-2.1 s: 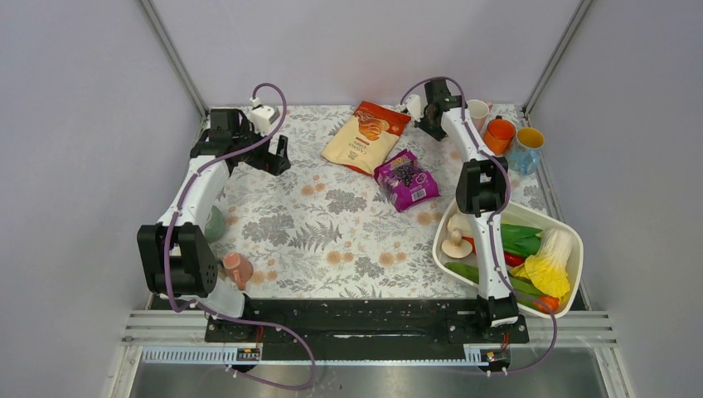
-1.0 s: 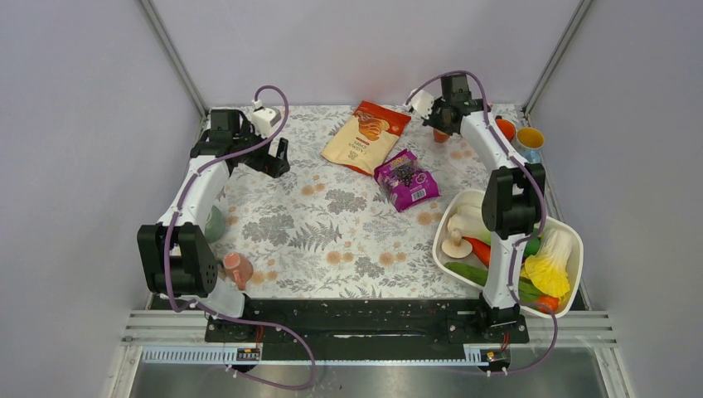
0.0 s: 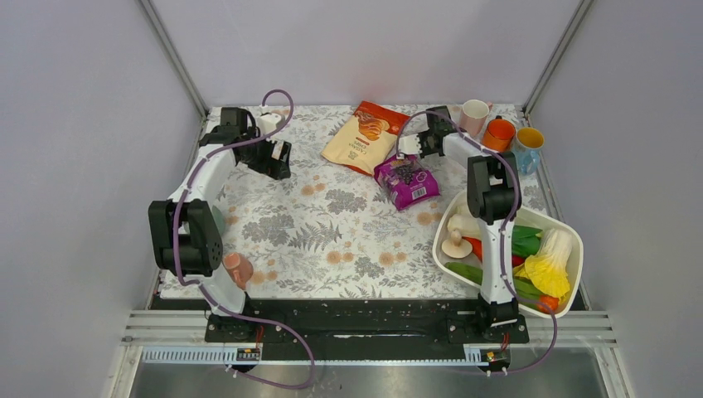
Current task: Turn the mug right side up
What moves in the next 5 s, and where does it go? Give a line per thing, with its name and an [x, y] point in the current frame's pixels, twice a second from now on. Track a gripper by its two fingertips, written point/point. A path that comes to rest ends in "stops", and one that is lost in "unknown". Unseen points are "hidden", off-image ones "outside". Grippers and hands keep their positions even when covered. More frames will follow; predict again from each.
robot's left gripper: [266, 164]/[289, 174] [263, 165]/[286, 174] [263, 165]/[286, 174] [263, 165]/[286, 174] [262, 162]/[285, 172] [263, 165]/[286, 175] [254, 169]/[276, 184] [233, 216]/[244, 238] [244, 233]/[261, 251] [230, 250]/[248, 271] [230, 256]/[246, 277]
robot's right gripper: [436, 140]/[436, 140] [438, 134]/[438, 134] [441, 141]/[441, 141] [447, 138]/[447, 138] [449, 128]/[449, 128] [450, 133]/[450, 133] [447, 134]/[450, 114] [400, 129]/[417, 102] [394, 169]/[414, 145] stops

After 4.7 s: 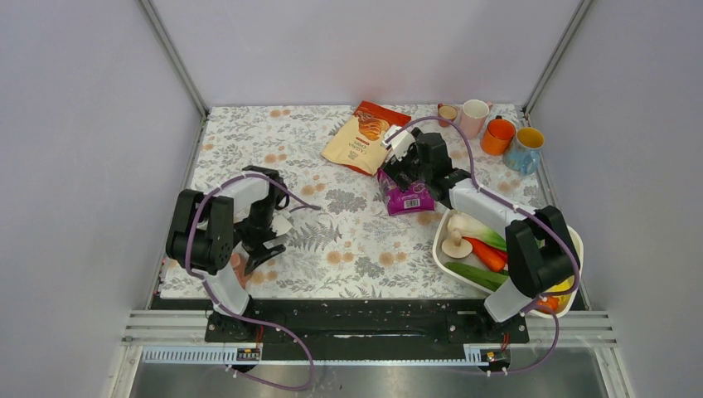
small pink mug: [238, 268] [238, 268] [243, 261] [264, 240] [295, 215] [319, 200] [335, 189] [355, 172] [381, 151] [436, 115] [444, 126]
robot's left gripper: [229, 252]/[246, 274] [230, 259]/[245, 281] [233, 260]/[243, 276] [252, 239]/[264, 253] [287, 208]/[300, 219] [312, 188]/[323, 198] [325, 184]/[335, 195] [328, 177]/[337, 190] [302, 167]/[318, 186] [287, 177]/[305, 195] [283, 181]/[301, 199]
robot's right gripper: [394, 171]/[414, 148] [394, 172]/[414, 149] [396, 171]/[415, 149] [397, 171]/[417, 148] [378, 164]/[400, 143] [345, 172]/[361, 164] [329, 177]/[337, 175] [329, 176]/[329, 176] [381, 134]/[381, 134] [424, 112]/[424, 111] [431, 126]/[432, 125]

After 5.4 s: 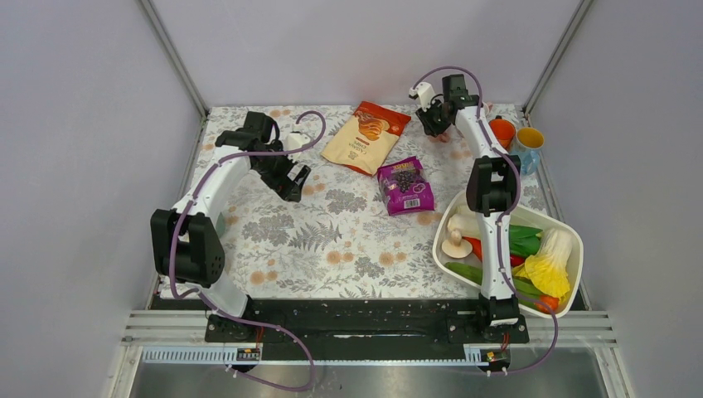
green mug: [208, 223] [208, 223] [208, 223] [207, 223] [205, 223] [204, 222] [203, 222] [203, 222] [228, 214] [290, 206] [316, 209]
robot's left gripper: [281, 181]/[300, 199] [269, 180]/[288, 198] [210, 190]/[237, 199] [195, 212]/[223, 213] [193, 212]/[220, 215] [199, 203]/[225, 206] [162, 206]/[170, 207] [169, 234]/[169, 234] [204, 226]/[204, 226] [265, 211]/[265, 211] [291, 215]/[292, 216]
robot's right gripper: [425, 134]/[430, 129] [421, 126]/[440, 108] [402, 124]/[420, 101] [399, 142]/[416, 118] [401, 145]/[417, 121] [401, 146]/[417, 122] [403, 156]/[418, 132] [404, 155]/[419, 132] [403, 153]/[421, 130] [386, 156]/[410, 139] [368, 181]/[391, 164]

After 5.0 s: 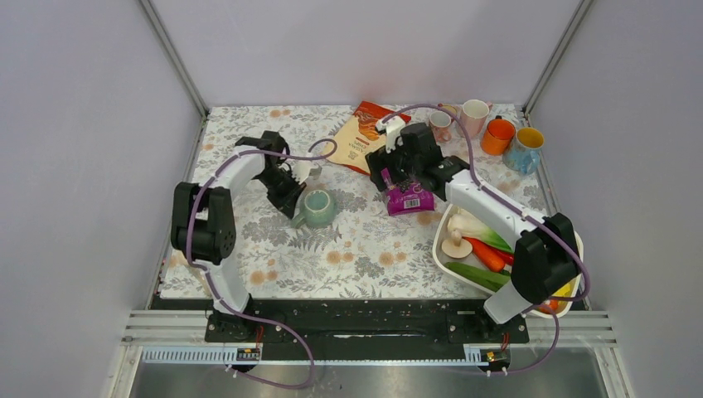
green mug: [316, 209] [316, 211] [317, 211] [322, 211] [326, 212] [341, 198] [346, 178] [350, 171] [353, 159] [353, 155] [344, 155]
robot's left gripper: [292, 216]/[292, 217] [232, 184]/[251, 187] [231, 186]/[251, 189] [232, 187]/[251, 190] [234, 187]/[252, 190] [268, 181]/[281, 185] [318, 156]/[326, 171] [315, 156]/[319, 162] [330, 158]/[327, 172] [339, 156]/[331, 166] [340, 160]/[340, 160]
robot's right gripper: [371, 179]/[395, 162] [310, 207]/[306, 175] [298, 228]/[287, 202] [302, 227]/[295, 213] [301, 223]/[299, 218] [309, 198]/[309, 192] [319, 162]/[321, 155] [328, 152]/[331, 145] [332, 134]/[336, 128] [333, 129]/[337, 123] [331, 121]/[335, 115]

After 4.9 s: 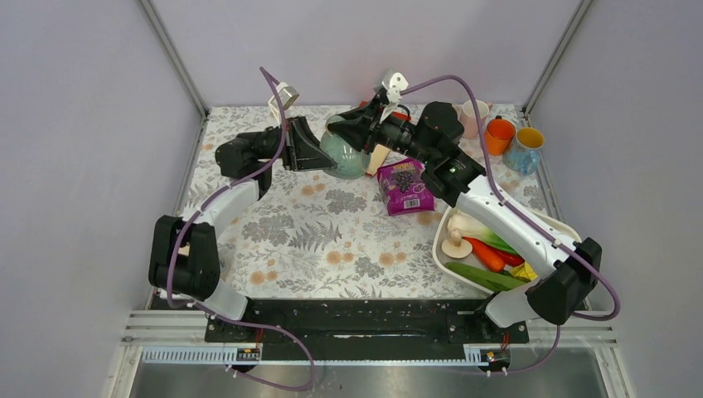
green mug: [345, 153] [338, 171] [337, 177] [336, 173] [325, 156] [291, 128] [247, 96] [259, 126] [290, 172] [312, 205] [314, 205]
robot's left gripper: [340, 161]/[339, 162] [338, 171]/[338, 171] [339, 182]/[338, 181] [336, 178]/[335, 178] [331, 169]/[330, 169] [293, 132]/[292, 133] [251, 107]/[251, 108] [245, 99]/[247, 100] [293, 199]/[294, 200] [304, 221]/[305, 223] [312, 221]/[313, 223]
robot's right gripper: [329, 123]/[333, 117] [332, 152]/[343, 133] [332, 171]/[348, 143] [338, 172]/[350, 138] [344, 175]/[358, 140] [371, 145]/[399, 119] [403, 135]/[438, 119] [405, 136]/[441, 120] [370, 194]/[385, 160] [351, 220]/[355, 191] [332, 207]/[335, 183]

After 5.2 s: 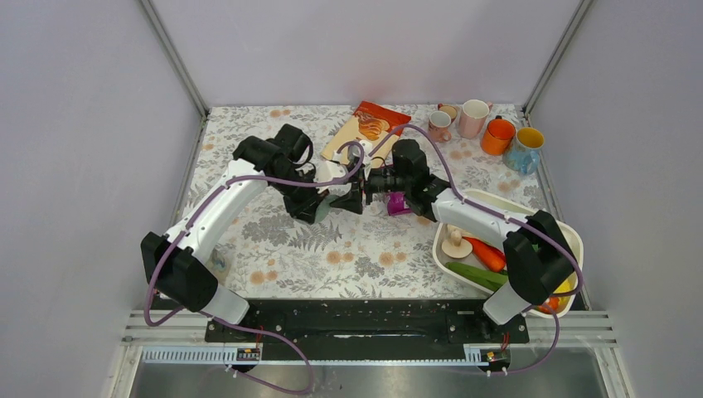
green mug: [314, 204] [315, 203] [317, 203] [321, 206] [334, 217] stops
robot's left gripper: [313, 220]/[314, 221] [315, 217]/[315, 219] [315, 217]/[316, 219] [313, 212]/[316, 218] [307, 201]/[314, 211] [312, 203]/[326, 210] [327, 213]/[328, 214] [328, 215]/[328, 216] [328, 203]/[328, 204] stops
robot's right gripper: [330, 205]/[332, 182] [330, 204]/[332, 189] [330, 204]/[331, 196] [335, 204]/[337, 198] [344, 212]/[347, 208] [351, 223]/[354, 218] [351, 230]/[354, 225] [358, 248]/[373, 228] [353, 224]/[372, 204] [345, 202]/[369, 195] [344, 206]/[359, 202]

